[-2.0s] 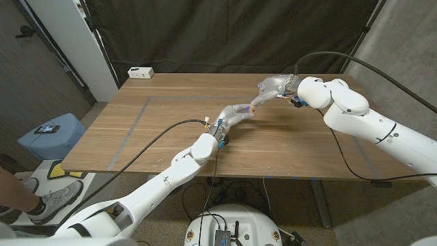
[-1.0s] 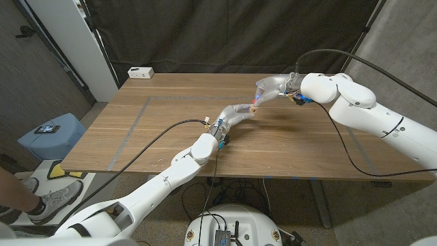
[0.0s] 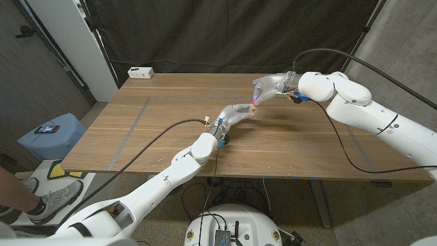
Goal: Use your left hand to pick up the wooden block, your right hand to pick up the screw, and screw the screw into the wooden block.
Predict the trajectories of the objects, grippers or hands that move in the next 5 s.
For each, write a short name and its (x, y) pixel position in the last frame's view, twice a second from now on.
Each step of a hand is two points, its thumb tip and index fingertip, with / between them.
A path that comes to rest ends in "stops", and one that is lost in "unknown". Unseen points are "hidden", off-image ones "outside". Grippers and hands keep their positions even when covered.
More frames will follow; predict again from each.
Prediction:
right robot hand: (256, 105)/(255, 98) (256, 105)/(255, 98) (256, 105)/(255, 98) (255, 106)/(256, 99) (254, 107)/(257, 100) (253, 107)/(257, 102) (251, 105)/(257, 105) (250, 104)/(258, 106) stops

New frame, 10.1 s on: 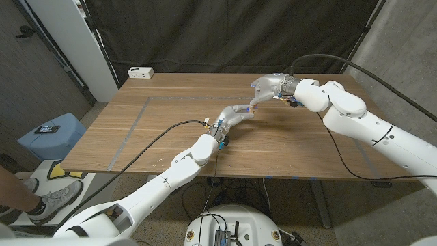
right robot hand: (251, 104)/(256, 107) (249, 103)/(256, 107) (248, 103)/(258, 104) (248, 102)/(259, 103) (249, 99)/(260, 99) (249, 96)/(261, 95) (250, 92)/(262, 91) (253, 88)/(262, 90) (257, 86)/(264, 87) (260, 85)/(267, 85) (264, 84)/(266, 88)

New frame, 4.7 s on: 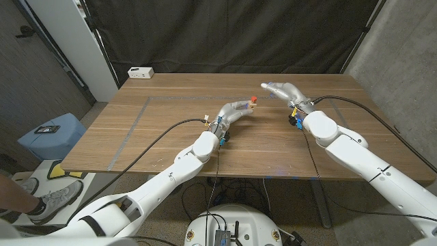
right robot hand: (262, 85)/(267, 86) (265, 84)/(265, 89) (268, 83)/(265, 88) (269, 83)/(263, 89) (269, 84)/(262, 91) (268, 85)/(260, 92) stops

